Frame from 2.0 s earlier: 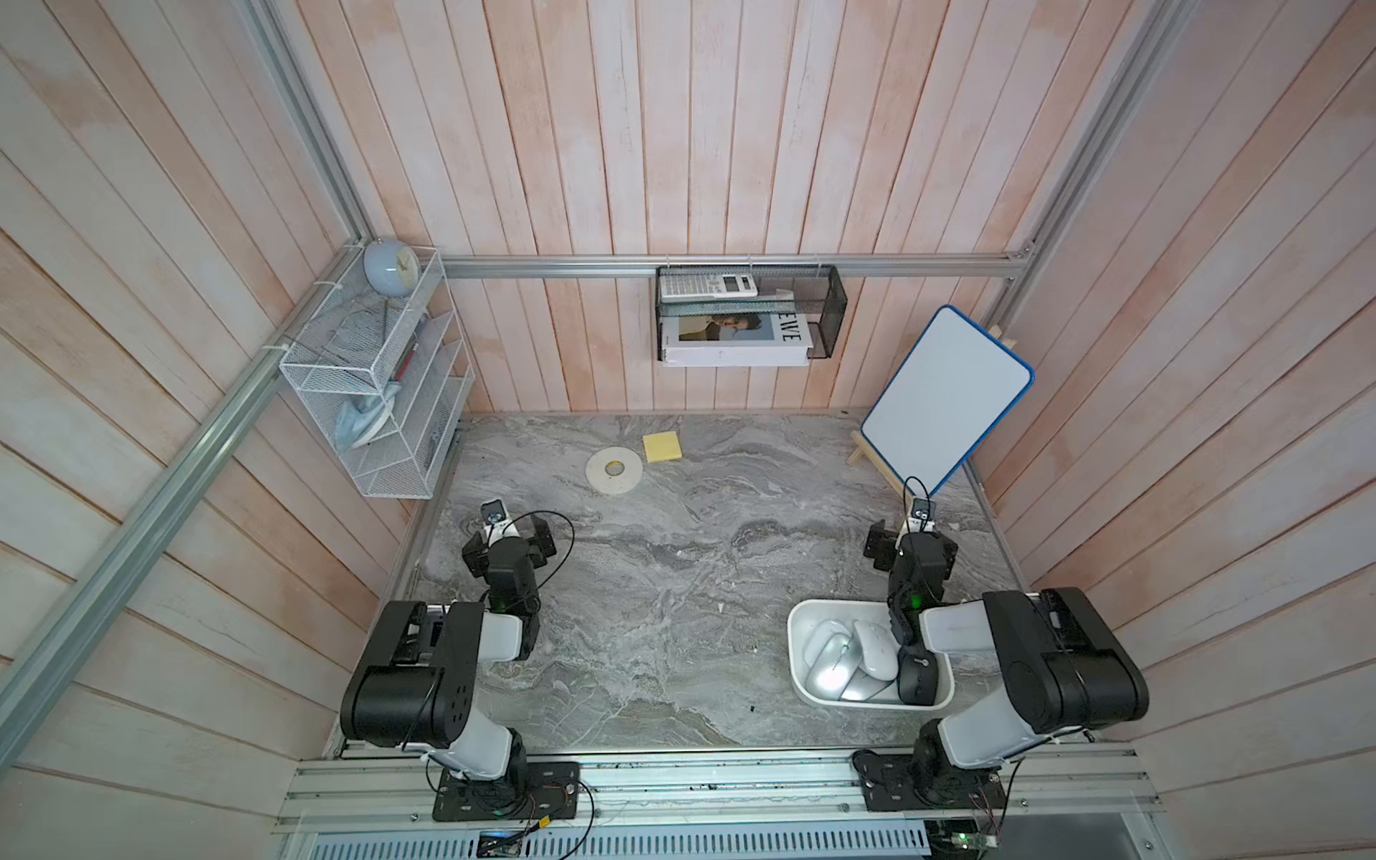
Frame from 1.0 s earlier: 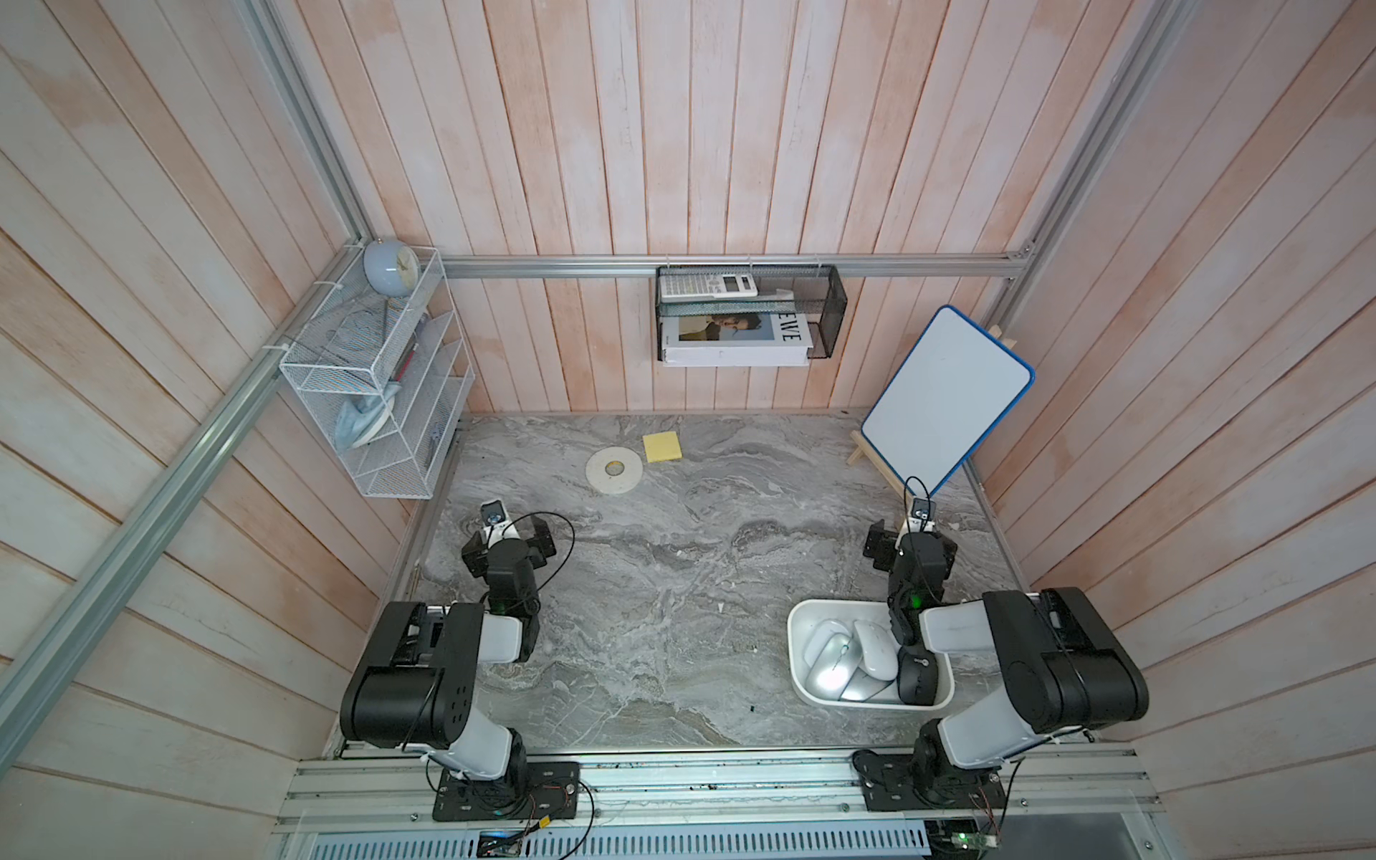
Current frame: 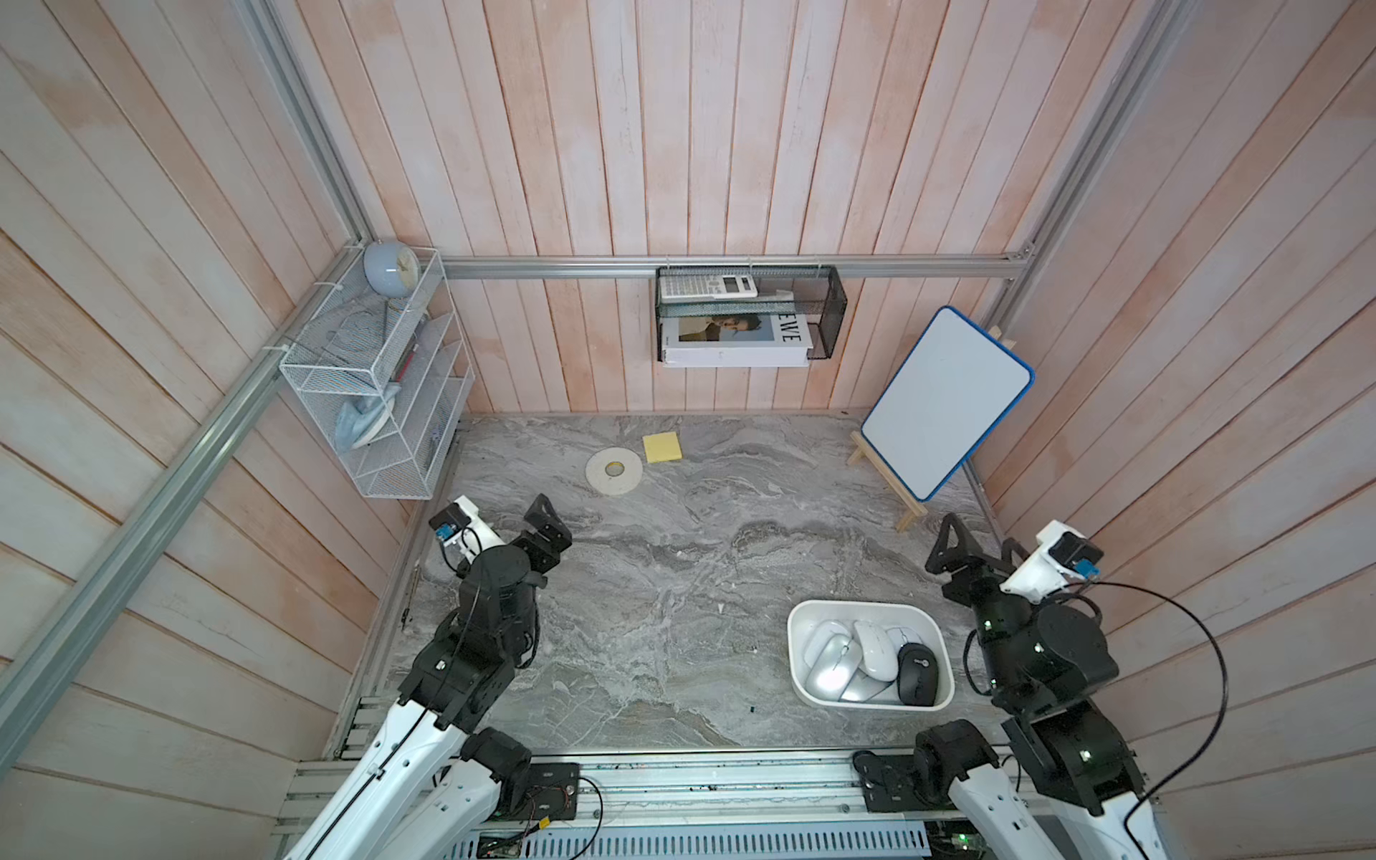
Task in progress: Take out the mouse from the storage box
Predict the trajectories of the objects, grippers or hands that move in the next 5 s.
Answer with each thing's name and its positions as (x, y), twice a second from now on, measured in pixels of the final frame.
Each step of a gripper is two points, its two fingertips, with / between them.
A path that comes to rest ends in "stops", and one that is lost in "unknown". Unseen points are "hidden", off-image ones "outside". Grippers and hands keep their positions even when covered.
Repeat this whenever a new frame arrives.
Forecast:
white storage box: (869, 656) (869, 656) (869, 656) (865, 654) (832, 640) (785, 617) (763, 606) (753, 603) (736, 597) (728, 592) (725, 587)
silver mouse: (832, 664) (832, 664) (832, 664) (828, 663) (798, 649) (751, 632) (729, 623) (718, 618) (702, 610) (695, 607) (690, 604)
white mouse: (877, 649) (877, 649) (877, 649) (873, 648) (840, 634) (791, 612) (768, 602) (758, 597) (743, 588) stops
black mouse: (918, 673) (918, 673) (918, 673) (914, 672) (879, 658) (829, 630) (806, 617) (796, 612) (779, 603) (772, 600) (768, 600)
slim white mouse: (826, 645) (826, 645) (826, 645) (822, 643) (792, 630) (747, 611) (727, 602) (715, 598) (698, 593) (691, 589) (688, 585)
flat grey mouse: (869, 682) (869, 682) (869, 682) (864, 680) (830, 666) (782, 644) (759, 634) (749, 629) (734, 621) (727, 616) (723, 613)
pale lilac-white mouse: (903, 651) (903, 651) (903, 651) (899, 650) (871, 637) (821, 613) (798, 602) (788, 598) (773, 593) (768, 589) hidden
robot's left gripper: (496, 532)/(545, 497) (612, 565)/(665, 552) (736, 602)/(791, 623) (748, 597)/(800, 623) (704, 586)/(754, 603) (654, 581)/(708, 589) (679, 611)/(730, 609) (678, 603)/(722, 588) (670, 576)/(709, 554) (651, 590)/(695, 570) (659, 596)/(703, 574)
robot's right gripper: (947, 513)/(1004, 536) (932, 569)/(987, 599) (924, 577)/(978, 606) (922, 578)/(976, 607) (914, 577)/(969, 605) (884, 575)/(938, 602) (828, 590)/(874, 615) (778, 588)/(819, 611) (750, 546)/(789, 569) (756, 576)/(796, 596) (749, 583)/(788, 603)

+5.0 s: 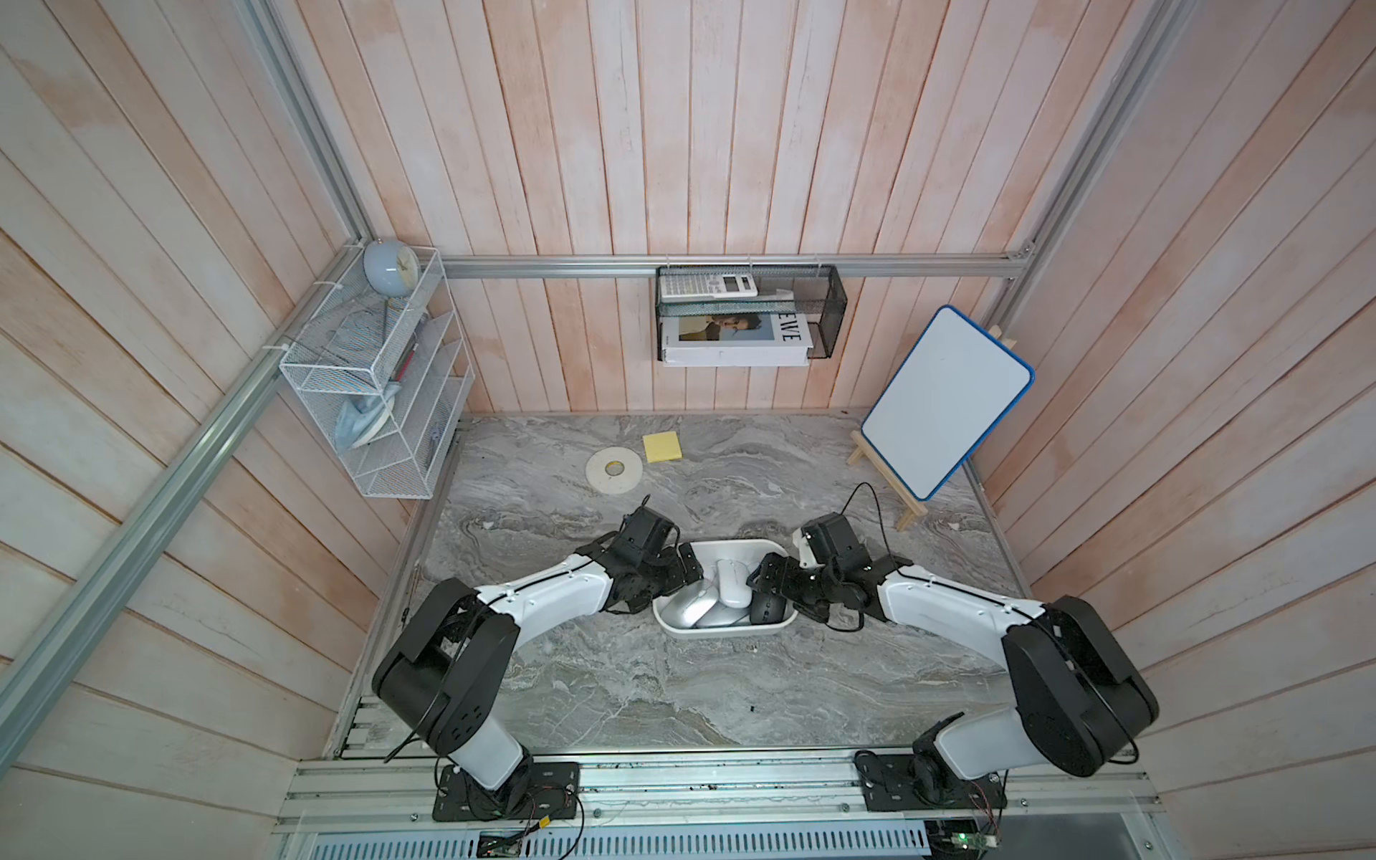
white storage box: (725, 587) (713, 551) stops
silver mouse: (690, 604) (679, 557) stops
white mouse: (733, 583) (722, 545) stops
black mouse: (768, 600) (752, 566) stops
slim white mouse: (688, 585) (679, 545) (675, 538) hidden hidden hidden hidden hidden hidden hidden hidden
flat grey mouse: (722, 613) (707, 571) stops
robot's left gripper: (658, 593)/(702, 570) (651, 543)/(692, 519) (626, 539)/(668, 515) (642, 515)/(698, 521) (654, 526)/(700, 555) (657, 531)/(697, 563) (659, 533)/(697, 561) (671, 537)/(697, 556) (670, 534)/(695, 550) (664, 523)/(699, 543) (653, 526)/(691, 546)
robot's right gripper: (747, 582)/(786, 602) (731, 534)/(767, 557) (750, 519)/(785, 544) (774, 562)/(818, 576) (796, 579)/(841, 590) (805, 589)/(851, 600) stops

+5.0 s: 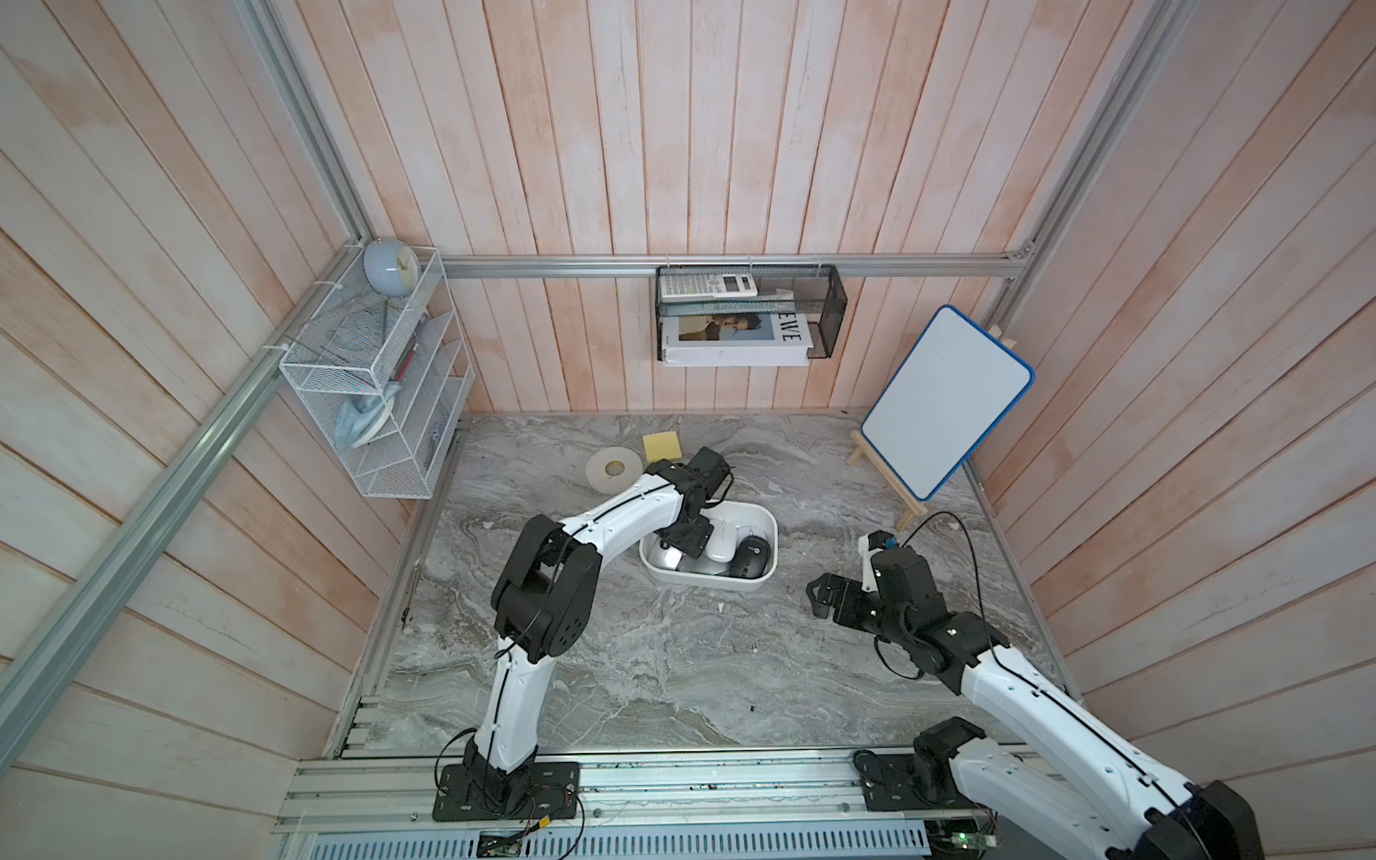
silver mouse: (673, 548) (673, 546) (682, 535) (623, 566) (598, 590) (600, 602) stops
robot's left gripper: (653, 526)/(691, 546) (659, 535)/(688, 549) (666, 522)/(695, 534) (612, 544)/(646, 549) (577, 582)/(610, 581) (582, 595)/(615, 592) (564, 587)/(613, 579) (549, 595)/(600, 581) (546, 588)/(598, 573) stops
robot's right gripper: (808, 588)/(854, 601) (808, 588)/(854, 602) (808, 588)/(854, 602) (808, 589)/(854, 603) (795, 587)/(841, 598) (782, 583)/(830, 592) (774, 568)/(824, 576) (724, 533)/(774, 536) (698, 534)/(742, 532) (698, 537)/(739, 536) (694, 539)/(731, 539)

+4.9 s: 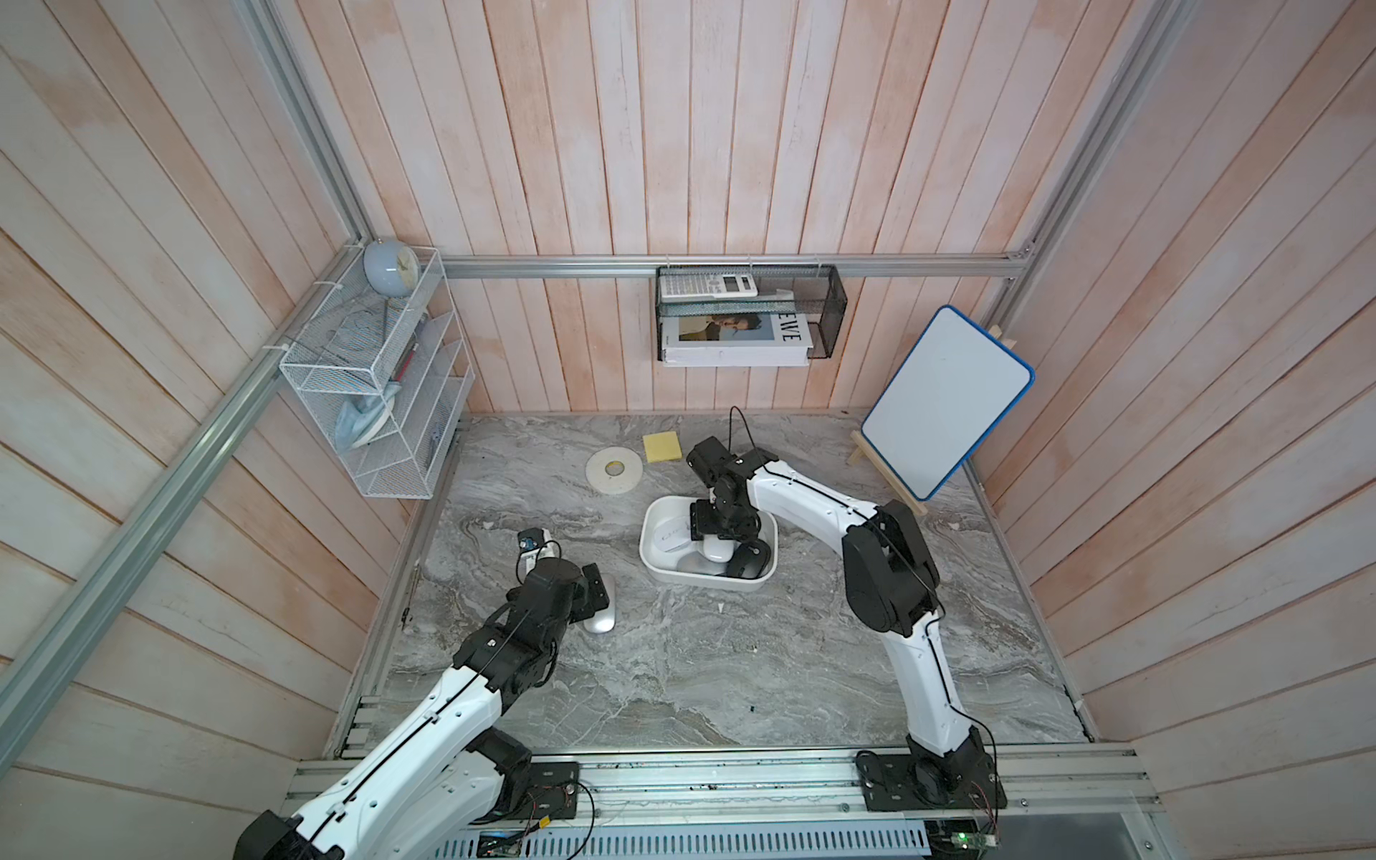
white mouse: (718, 540) (717, 538) (713, 534) (700, 549) (671, 596) (649, 627) stops
robot's left gripper: (544, 585)/(596, 570) (542, 585)/(594, 569) (541, 585)/(593, 569) (522, 583)/(576, 563) (492, 595)/(548, 567) (488, 597)/(544, 568) (488, 598)/(543, 568) (485, 600)/(540, 570) (515, 598)/(569, 576) (630, 551)/(685, 553) (702, 552)/(753, 567)
robot's right gripper: (695, 538)/(732, 538) (694, 543)/(724, 543) (690, 537)/(721, 536) (675, 549)/(709, 545) (637, 599)/(671, 593) (624, 638)/(656, 629) (622, 638)/(656, 629) (625, 638)/(672, 624) (666, 601)/(717, 586) (750, 579)/(805, 569) (817, 578)/(875, 580)

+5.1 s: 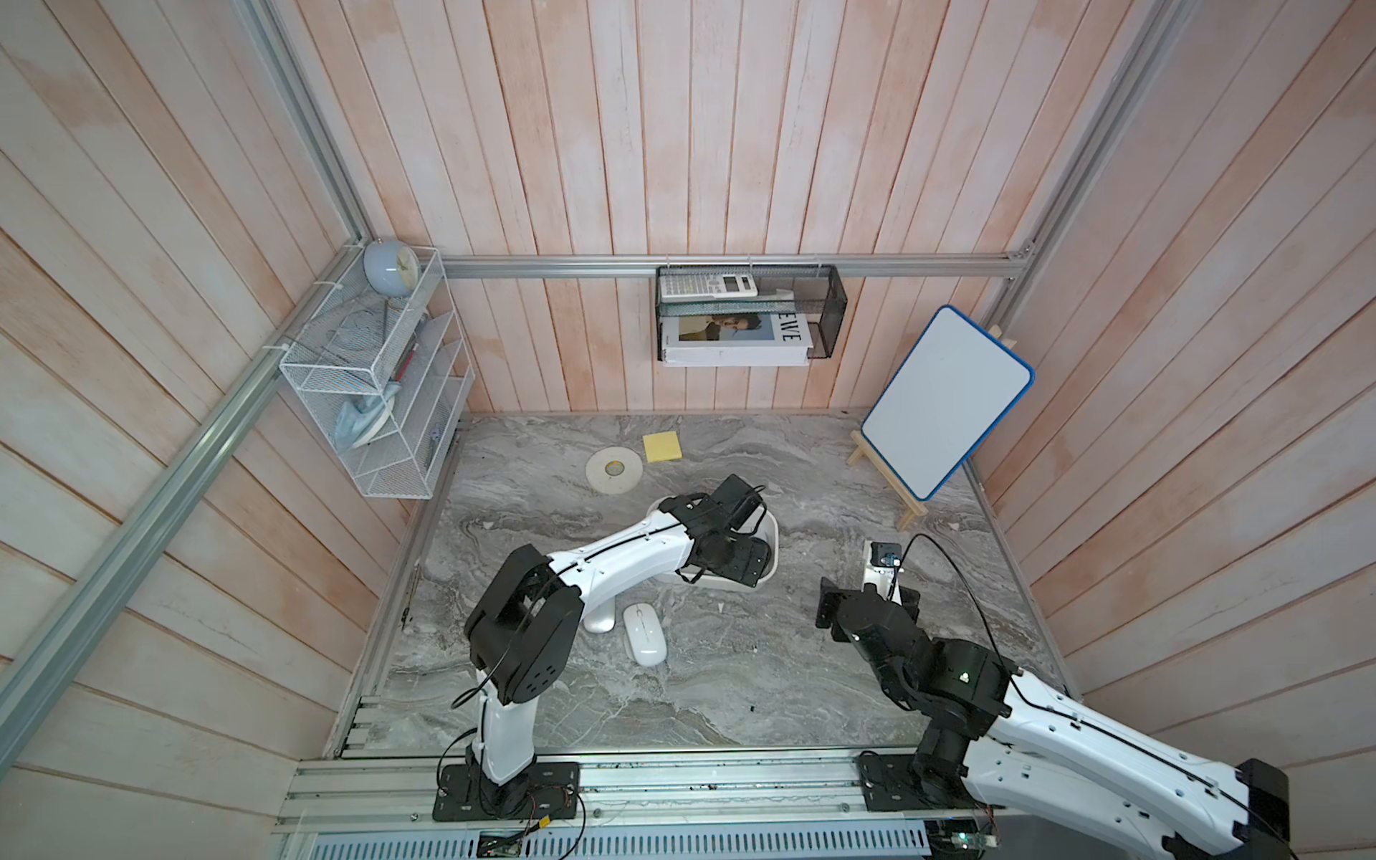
black mouse: hidden (748, 559) (748, 559) (743, 561) (737, 558) (732, 544) (709, 583) (699, 639) (705, 660) stops
robot's left gripper: (705, 553)/(755, 570) (717, 551)/(765, 571) (724, 552)/(771, 572) (728, 552)/(761, 566) (725, 549)/(756, 561) (722, 525)/(755, 535) (700, 563)/(735, 575) (689, 621)/(724, 630) (694, 645)/(729, 655) (695, 649)/(730, 660) (683, 642)/(727, 655)

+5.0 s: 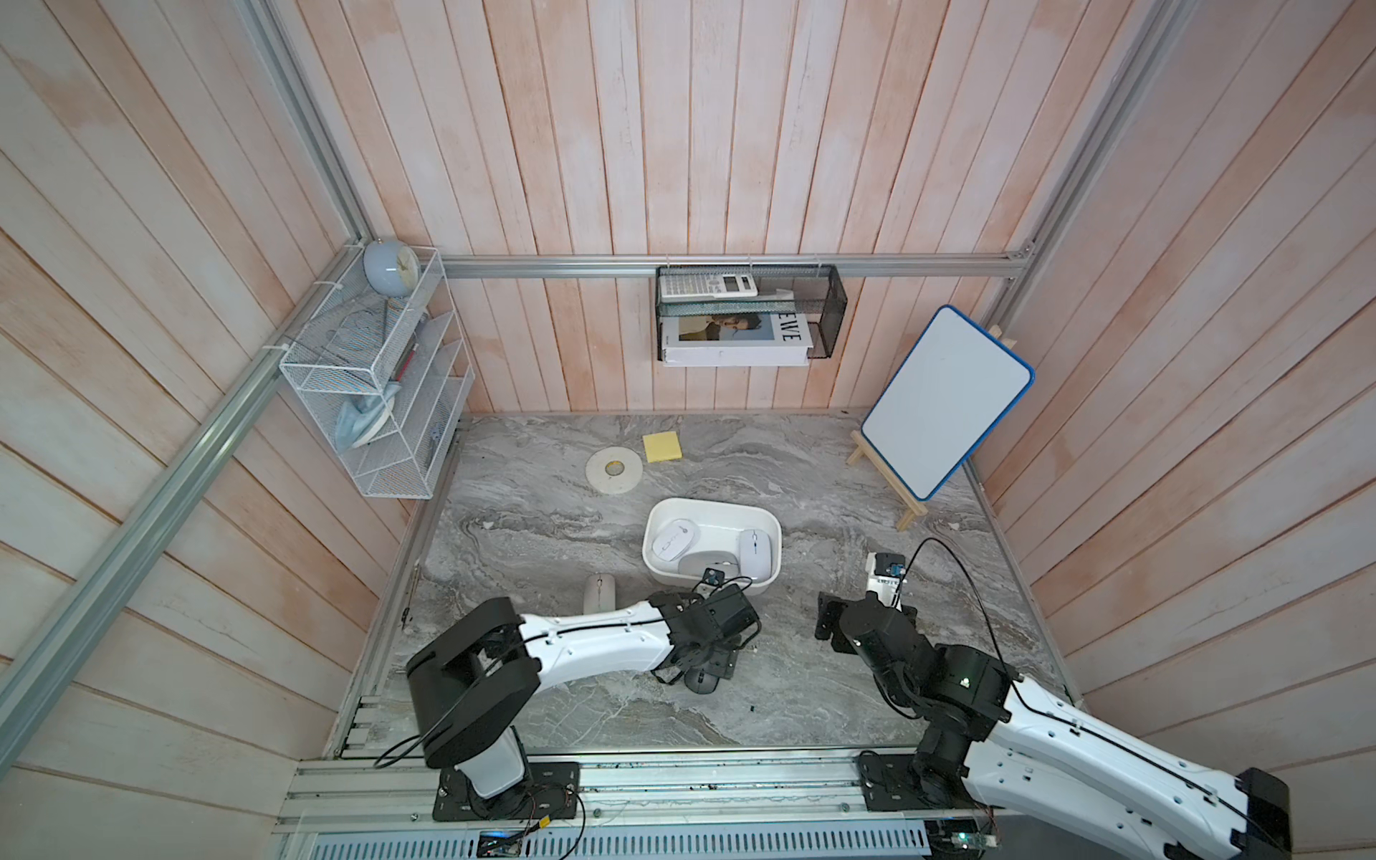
robot's left gripper: (683, 642)/(727, 655) (598, 583)/(648, 579) (555, 605)/(605, 594) stops
robot's right gripper: (821, 595)/(875, 603) (805, 588)/(861, 594) (729, 540)/(781, 542) (670, 525)/(718, 526) (660, 530)/(706, 540) (667, 538)/(707, 549) (669, 541)/(708, 551) (667, 540)/(698, 547) (662, 509)/(695, 514) (697, 554)/(732, 556) (740, 631)/(775, 629)

